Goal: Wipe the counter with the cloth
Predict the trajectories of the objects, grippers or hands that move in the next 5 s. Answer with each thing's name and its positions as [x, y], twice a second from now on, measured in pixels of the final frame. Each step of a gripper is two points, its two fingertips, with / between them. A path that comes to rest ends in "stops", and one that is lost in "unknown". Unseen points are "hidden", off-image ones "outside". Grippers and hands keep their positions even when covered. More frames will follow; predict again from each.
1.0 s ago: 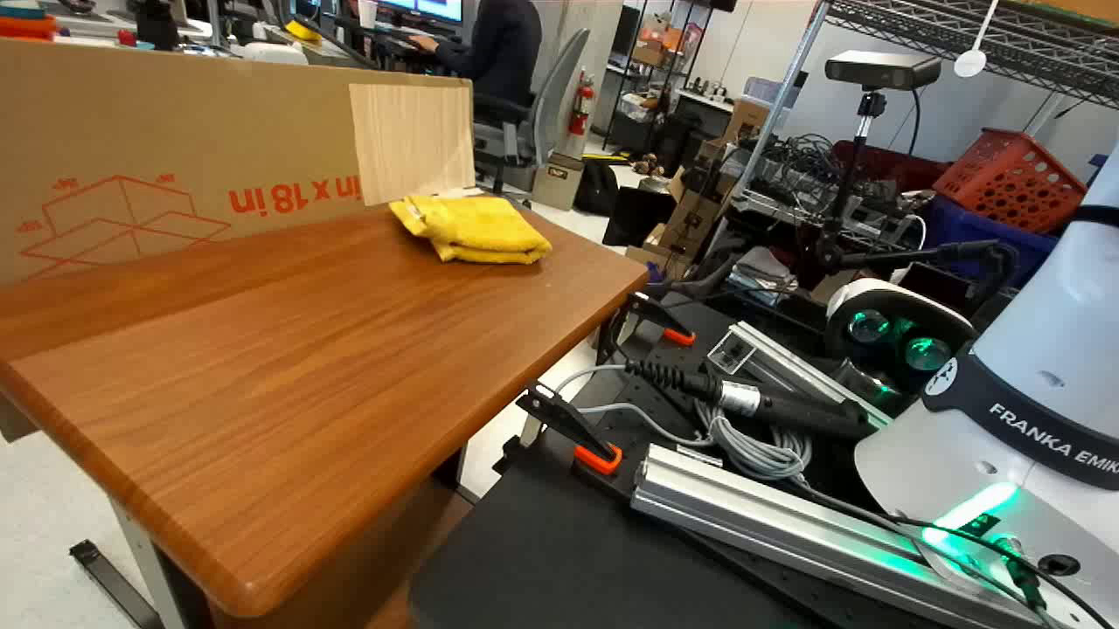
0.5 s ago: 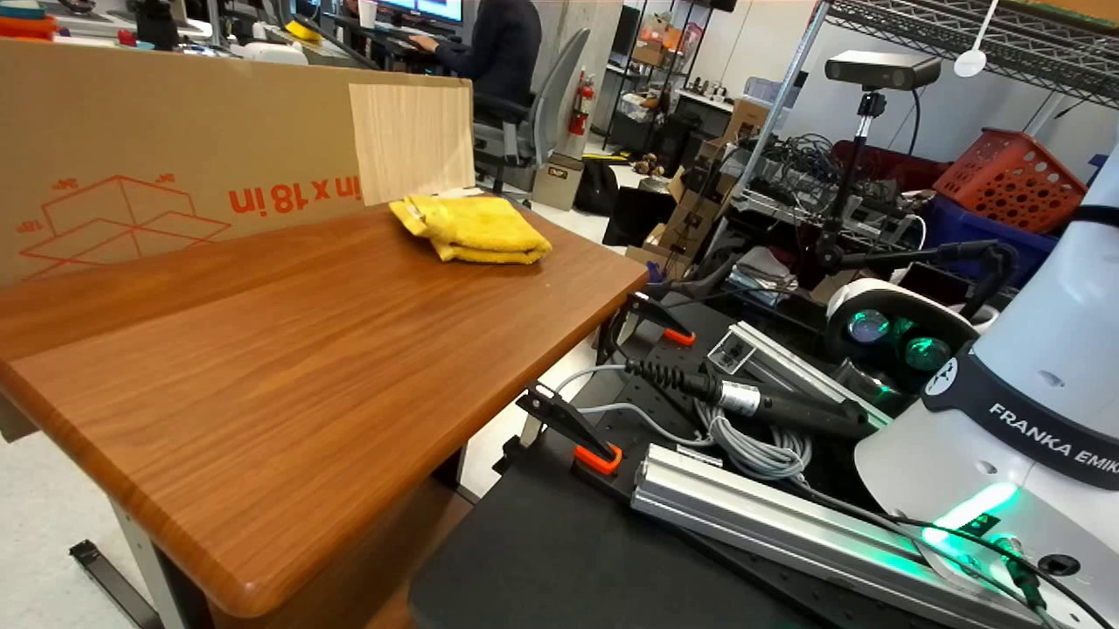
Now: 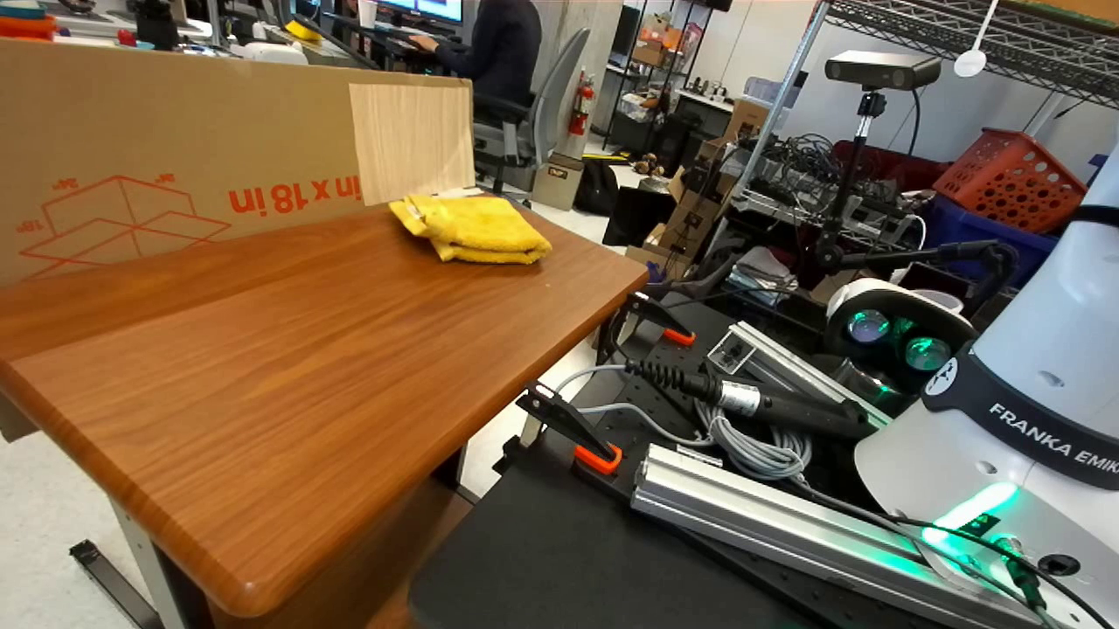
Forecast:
yellow folded cloth: [472, 229] [472, 229] [472, 229] [472, 229] [471, 227] [471, 226] [468, 237] [462, 266] [443, 290] [411, 310] [378, 329]
gripper: [716, 10]/outside [635, 90]/[580, 75] [604, 133]/[548, 122] [574, 156]/[514, 144] [500, 204]/[437, 192] [484, 240]/[423, 233] [486, 240]/[424, 237] [476, 259]/[409, 272] [464, 290]/[399, 328] [438, 290]/[370, 339] [388, 302]/[308, 357]

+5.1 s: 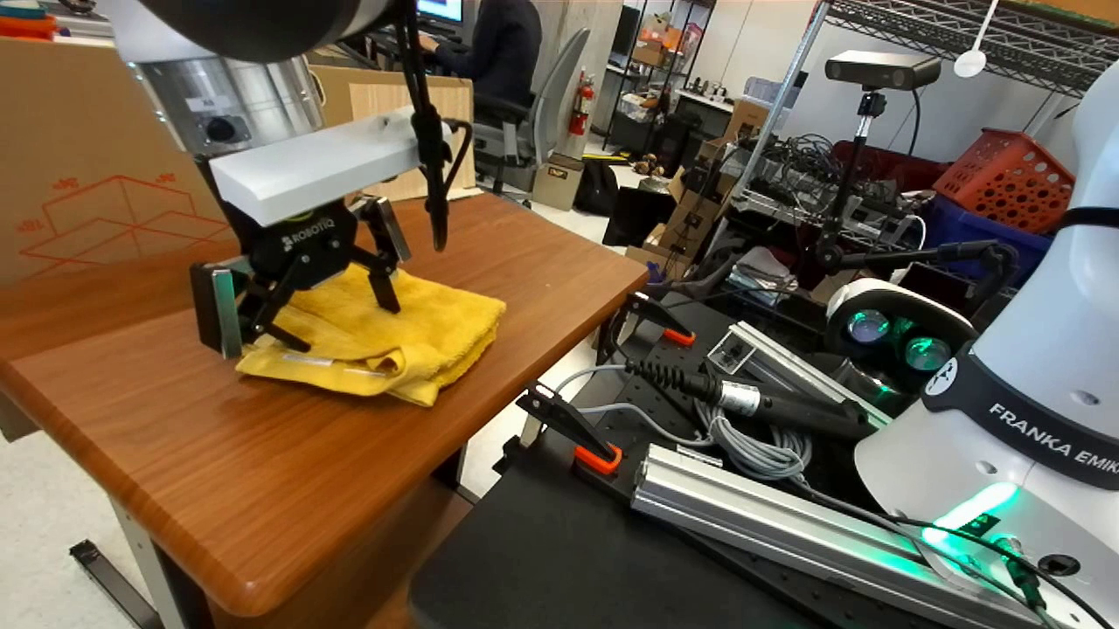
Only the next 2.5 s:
yellow folded cloth: [374, 332] [387, 288] [479, 245] [493, 240] stops
gripper: [387, 306]/[306, 360] [401, 287]/[320, 311] [495, 246]/[435, 252] [526, 244]/[470, 255] [513, 237]/[458, 252] [517, 179]/[455, 176]

